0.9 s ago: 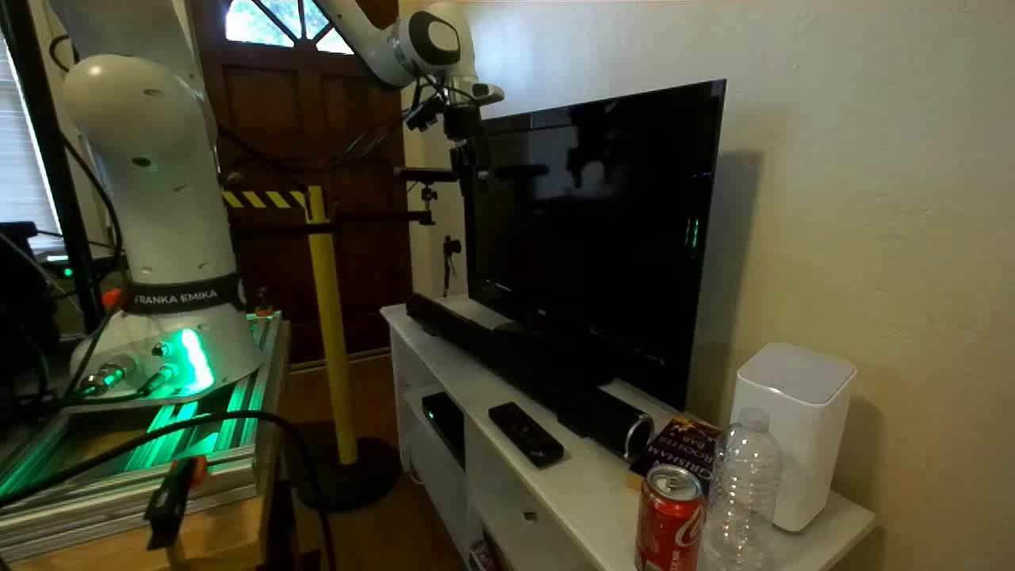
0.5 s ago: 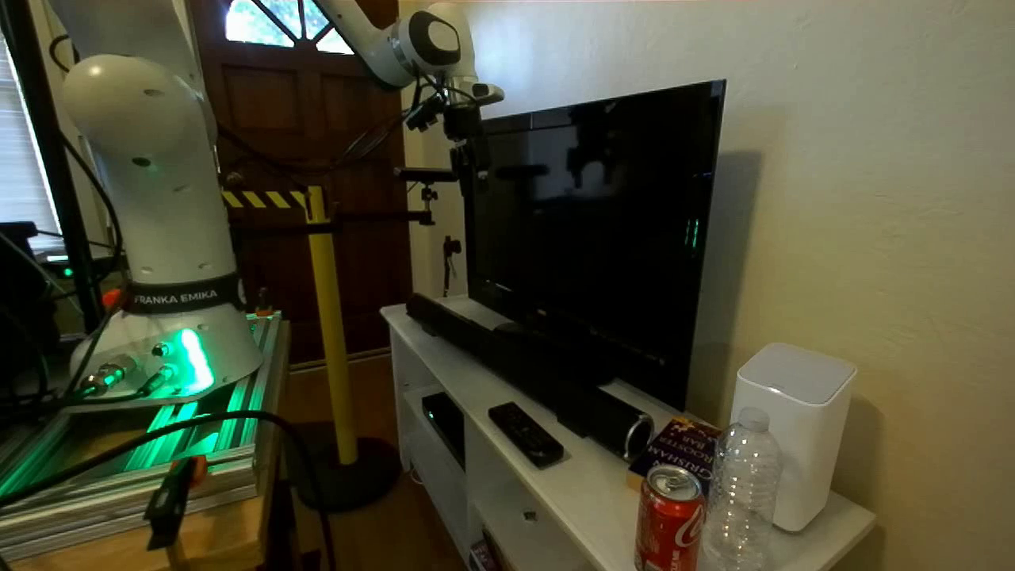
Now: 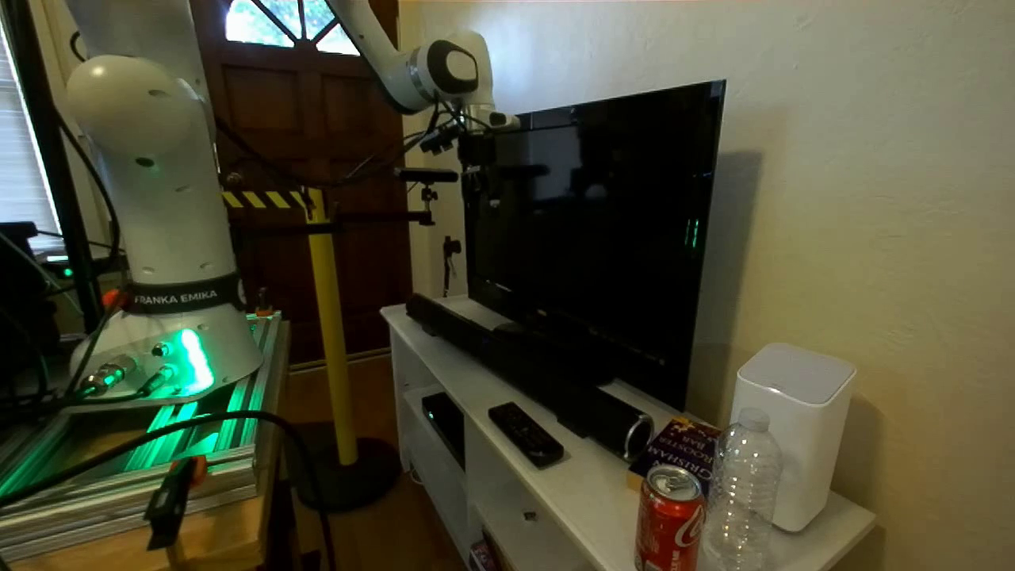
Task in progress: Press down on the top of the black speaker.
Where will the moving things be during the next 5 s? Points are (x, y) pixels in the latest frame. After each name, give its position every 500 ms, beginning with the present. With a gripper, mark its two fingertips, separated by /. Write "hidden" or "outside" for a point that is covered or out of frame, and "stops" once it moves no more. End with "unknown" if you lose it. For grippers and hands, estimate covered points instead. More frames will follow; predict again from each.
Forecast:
gripper: (494, 220)/(477, 220) (501, 271)/(492, 268) (501, 306)/(501, 306) (502, 309)/(501, 309) (504, 325)/(504, 325) (509, 335)/(508, 335) (517, 337)/(517, 337) stops

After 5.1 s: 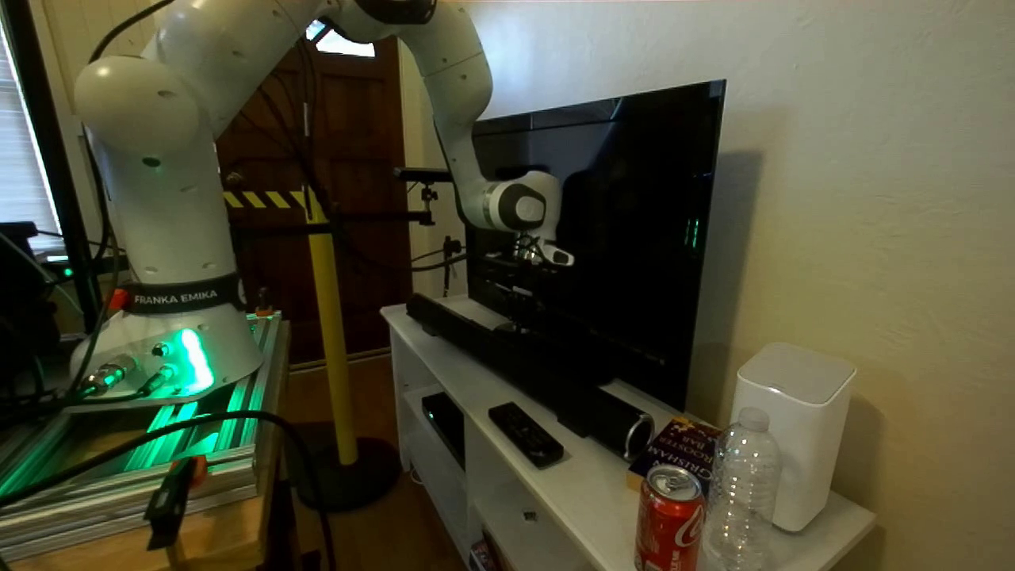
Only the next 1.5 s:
gripper: (519, 343)/(519, 342) (518, 342)/(518, 342) (502, 333)/(502, 333) (518, 290)/(508, 286)

